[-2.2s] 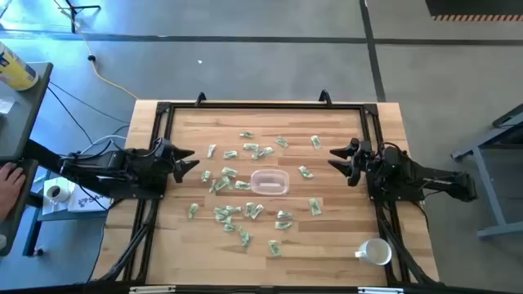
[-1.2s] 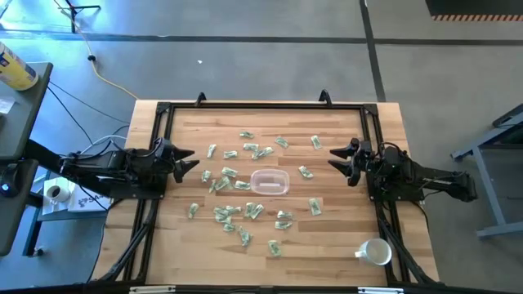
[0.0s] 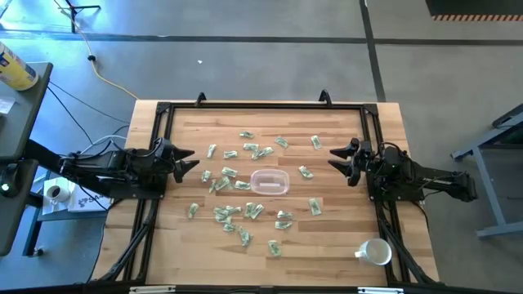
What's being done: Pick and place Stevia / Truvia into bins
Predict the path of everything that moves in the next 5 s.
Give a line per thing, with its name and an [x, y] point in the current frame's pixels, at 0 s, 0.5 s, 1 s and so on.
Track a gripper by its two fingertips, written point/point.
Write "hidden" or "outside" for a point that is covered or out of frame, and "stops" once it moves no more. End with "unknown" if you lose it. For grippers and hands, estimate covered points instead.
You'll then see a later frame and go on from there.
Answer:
green and white sweetener packet: [315, 142] [315, 142] [315, 142] [315, 142] [315, 142] [315, 142] hidden hidden hidden [274, 173] [273, 175]
robot's left gripper: [195, 152]/[200, 161] [198, 150]/[198, 154] [197, 142]/[194, 142] [198, 145]/[194, 145] [197, 144]/[196, 147] stops
robot's right gripper: [329, 161]/[329, 152] [329, 161]/[329, 152] [331, 147]/[336, 137] [356, 124]/[352, 122] [322, 142]/[326, 143] [317, 142]/[326, 139] [311, 146]/[320, 142] [317, 142]/[319, 141] [284, 166]/[284, 166] [273, 175]/[274, 171] [284, 147]/[289, 138]

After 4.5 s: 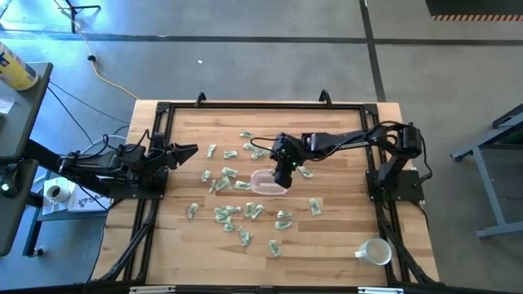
green and white sweetener packet: [306, 171] [306, 171] [306, 171] [306, 171] [306, 171] [306, 171] [306, 171] hidden hidden hidden [273, 185]
robot's right gripper: [273, 175]/[274, 171] [284, 147]/[289, 138] [282, 145]/[286, 135] [284, 146]/[285, 142] [274, 152]/[274, 152] [279, 185]/[279, 182] [290, 174]/[291, 161] [302, 173]/[309, 163] [307, 174]/[309, 172] [278, 162]/[278, 162] [276, 185]/[276, 180]

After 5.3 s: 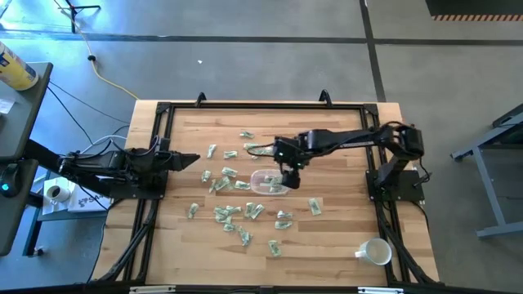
green and white sweetener packet: [212, 151] [212, 151] [212, 151] [212, 151] [212, 151] [212, 151] [212, 151] hidden hidden [270, 185] [270, 185]
robot's left gripper: [197, 155]/[200, 156] [195, 152]/[200, 156] [196, 142]/[197, 142] [203, 156]/[210, 156] [205, 143]/[216, 146] [209, 148]/[218, 153] [215, 154]/[215, 154] [265, 162]/[265, 162] [264, 182]/[271, 188] [230, 168]/[236, 178] [217, 172]/[223, 182]
robot's right gripper: [287, 176]/[290, 164] [312, 200]/[319, 190] [313, 195]/[321, 184] [320, 160]/[329, 150] [323, 153]/[332, 143] [322, 151]/[332, 141] [321, 151]/[331, 142] [328, 153]/[337, 142] [331, 169]/[335, 155] [314, 198]/[321, 187] [309, 210]/[318, 201]

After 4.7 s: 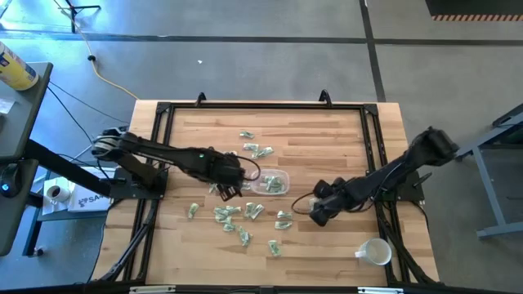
green and white sweetener packet: [315, 207] hidden hidden hidden [264, 185] stops
green and white sweetener packet: hidden hidden [206, 176] [206, 176] [206, 176] hidden hidden hidden hidden [270, 181] [270, 181]
robot's left gripper: [223, 167]/[229, 178] [211, 175]/[216, 184] [202, 177]/[207, 185] [192, 182]/[198, 188] [199, 176]/[206, 181] [207, 172]/[210, 175] [256, 156]/[256, 157] [264, 182]/[266, 185] [232, 150]/[237, 159] [231, 148]/[233, 156] [228, 153]/[229, 158]
robot's right gripper: [315, 207]/[323, 197] [312, 208]/[319, 203] [292, 194]/[292, 194] [268, 176]/[271, 174] [281, 165]/[291, 153] [290, 165]/[298, 154] [320, 155]/[326, 147] [309, 169]/[315, 160] [304, 150]/[309, 138] [295, 133]/[300, 123] [294, 125]/[301, 116]

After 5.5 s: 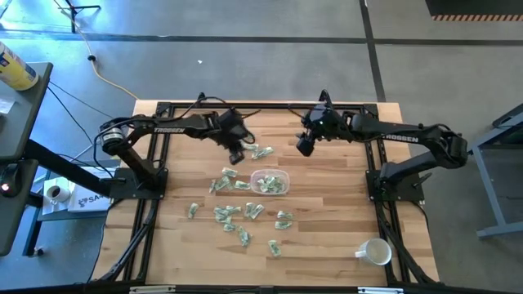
green and white sweetener packet: [246, 135] [246, 135] [246, 135] [246, 135] [246, 135] [246, 135] hidden hidden [267, 181] stops
robot's left gripper: [247, 150]/[247, 151] [266, 180]/[267, 184] [247, 164]/[254, 173] [236, 136]/[240, 142] [244, 129]/[244, 136] [244, 132]/[244, 137] [241, 140]/[241, 141] [268, 181]/[268, 184] [248, 173]/[251, 182] [221, 185]/[223, 193] [211, 181]/[213, 189]
robot's right gripper: [296, 135]/[301, 127] [307, 162]/[308, 154] [285, 155]/[286, 146] [277, 146]/[279, 137] [289, 144]/[292, 136] [288, 143]/[292, 135] [292, 141]/[296, 133] [304, 148]/[306, 140] [306, 182]/[305, 171] [291, 210]/[293, 201] [284, 218]/[286, 211]

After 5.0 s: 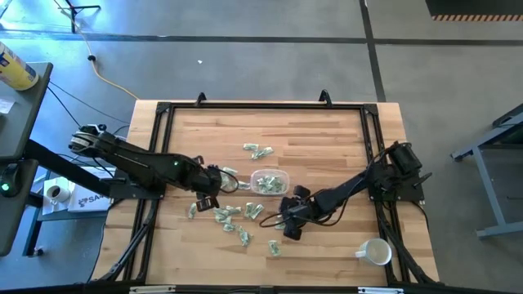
green and white sweetener packet: [284, 215] [282, 203] hidden [275, 184] stops
green and white sweetener packet: [283, 225] [283, 225] [283, 225] [283, 225] [283, 225] [284, 223] [283, 211] [276, 181] stops
robot's left gripper: [211, 181]/[213, 189] [209, 179]/[211, 187] [215, 167]/[218, 174] [224, 168]/[226, 181] [226, 179]/[228, 189] [223, 180]/[224, 188] [219, 180]/[220, 188] [213, 166]/[216, 174] [218, 173]/[223, 183] [219, 175]/[225, 187] [218, 179]/[218, 179]
robot's right gripper: [284, 218]/[286, 211] [279, 208]/[279, 208] [274, 187]/[276, 182] [294, 189]/[297, 174] [290, 226]/[289, 213] [285, 232]/[284, 221] [289, 221]/[289, 220] [279, 186]/[279, 181] [284, 184]/[287, 168] [286, 184]/[290, 168] [285, 174]/[291, 158]

